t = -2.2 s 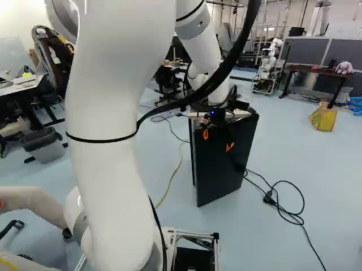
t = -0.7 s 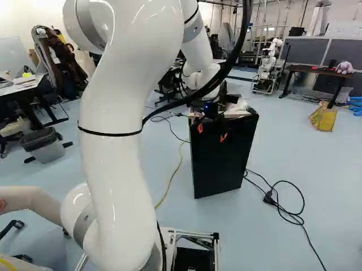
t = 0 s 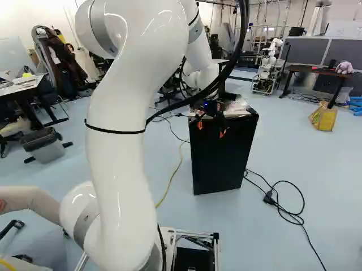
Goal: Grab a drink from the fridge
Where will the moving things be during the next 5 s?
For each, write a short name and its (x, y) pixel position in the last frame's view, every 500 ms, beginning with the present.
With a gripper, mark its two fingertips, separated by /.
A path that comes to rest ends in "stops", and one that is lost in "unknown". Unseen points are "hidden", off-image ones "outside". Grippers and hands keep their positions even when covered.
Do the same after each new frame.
robot gripper: (200, 129)/(221, 138) (200, 128)/(221, 135) (200, 127)/(220, 134) (200, 126)/(220, 133) (200, 128)/(221, 136) (203, 126)/(225, 134) (197, 118)/(224, 126) (198, 109)/(218, 110) (200, 103)/(219, 105) (204, 102)/(223, 103) (207, 101)/(227, 102)

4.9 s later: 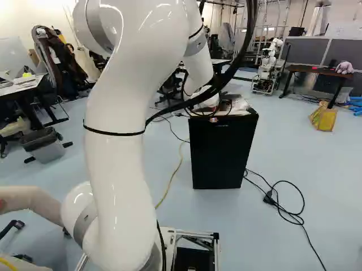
red soda can: (216, 103) (216, 103) (216, 103) (215, 101) (214, 99) (214, 97) (210, 97) (206, 98) hidden (183, 108) (175, 115)
robot gripper: (206, 100)/(227, 102) (208, 101)/(225, 102) (210, 101)/(223, 102) (210, 99)/(221, 100) (209, 97)/(220, 98) (208, 96)/(219, 97) (204, 96)/(215, 97) (196, 98)/(207, 99) (186, 102)/(198, 102) (177, 107)/(189, 108) (168, 116)/(181, 116)

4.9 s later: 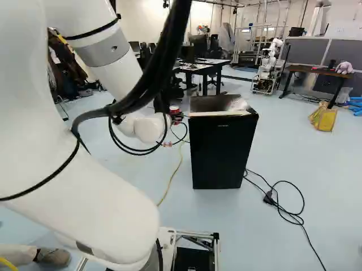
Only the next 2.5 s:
robot gripper: (169, 115)/(182, 115) (164, 120)/(178, 121) (160, 126)/(174, 126) (157, 129)/(171, 130) stops

